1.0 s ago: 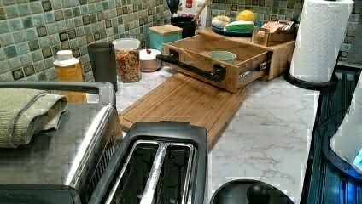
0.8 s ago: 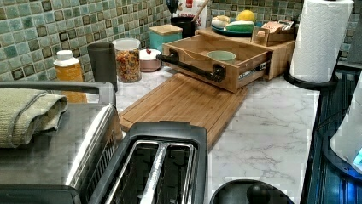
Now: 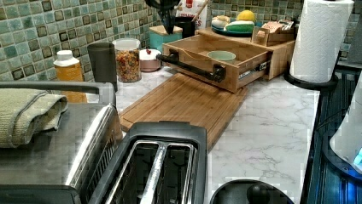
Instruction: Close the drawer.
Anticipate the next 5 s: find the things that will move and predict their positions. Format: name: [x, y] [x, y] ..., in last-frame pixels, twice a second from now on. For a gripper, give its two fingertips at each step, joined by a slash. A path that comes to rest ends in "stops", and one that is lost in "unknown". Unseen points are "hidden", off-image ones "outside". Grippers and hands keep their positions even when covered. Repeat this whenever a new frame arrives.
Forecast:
wooden drawer with black handle: [215, 61] [215, 61] [215, 61] [215, 61] [215, 61] [215, 61] [219, 60] [223, 58] [228, 56] [238, 53] [240, 52]
small green bowl: [221, 57] [221, 57] [221, 57] [221, 57] [221, 57] [221, 57] [225, 56] [230, 55] [235, 52] hidden hidden
black robot gripper: [168, 33]/[171, 33] [167, 51]/[170, 50] [156, 51]/[159, 50] [160, 57]/[163, 56] [164, 63]/[167, 63] [168, 70]/[171, 69] [176, 68]/[179, 68] [185, 65]/[187, 65] [193, 62]/[196, 61] [207, 56]/[210, 56] [213, 56]/[215, 55]

